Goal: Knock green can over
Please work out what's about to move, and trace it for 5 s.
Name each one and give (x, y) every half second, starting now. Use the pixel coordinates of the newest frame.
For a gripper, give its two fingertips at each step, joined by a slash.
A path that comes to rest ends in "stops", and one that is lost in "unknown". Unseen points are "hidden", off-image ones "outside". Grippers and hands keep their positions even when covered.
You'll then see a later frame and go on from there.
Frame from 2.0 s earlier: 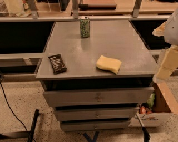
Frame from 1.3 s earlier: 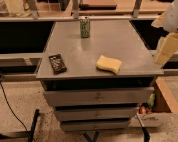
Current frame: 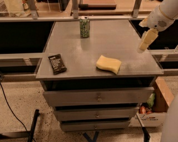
robot gripper: (139, 51)/(140, 24) (133, 47)/(139, 22) (124, 41)/(134, 18) (118, 40)/(129, 17) (113, 38)/(124, 17) (107, 35)/(118, 14) (102, 33)/(112, 13) (98, 32)/(109, 14) (95, 32)/(106, 16) (92, 33)/(103, 17) (87, 34)/(99, 17)

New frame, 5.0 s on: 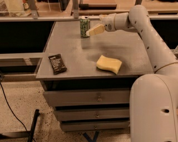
green can: (85, 27) (85, 27) (85, 27) (85, 27) (85, 27) (85, 27) (85, 27) (84, 27) (85, 26) (86, 23) (86, 19)
robot gripper: (87, 34)/(99, 17) (83, 35)/(96, 18) (81, 37)/(95, 20) (81, 37)/(96, 20) (81, 37)/(96, 21) (79, 36)/(92, 21) (78, 35)/(90, 22) (80, 33)/(86, 25) (81, 31)/(86, 24) (83, 29)/(86, 21) (83, 27)/(86, 19)

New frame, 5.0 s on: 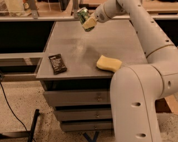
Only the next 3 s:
green can: (86, 19) (86, 26) (90, 32) (93, 34) (95, 35) (99, 39) (100, 44)
robot gripper: (83, 27)/(86, 19) (84, 33)/(87, 25) (90, 39)/(92, 31) (93, 41)/(94, 33) (96, 43)/(97, 35) (100, 46)/(101, 38) (101, 51)/(103, 42)

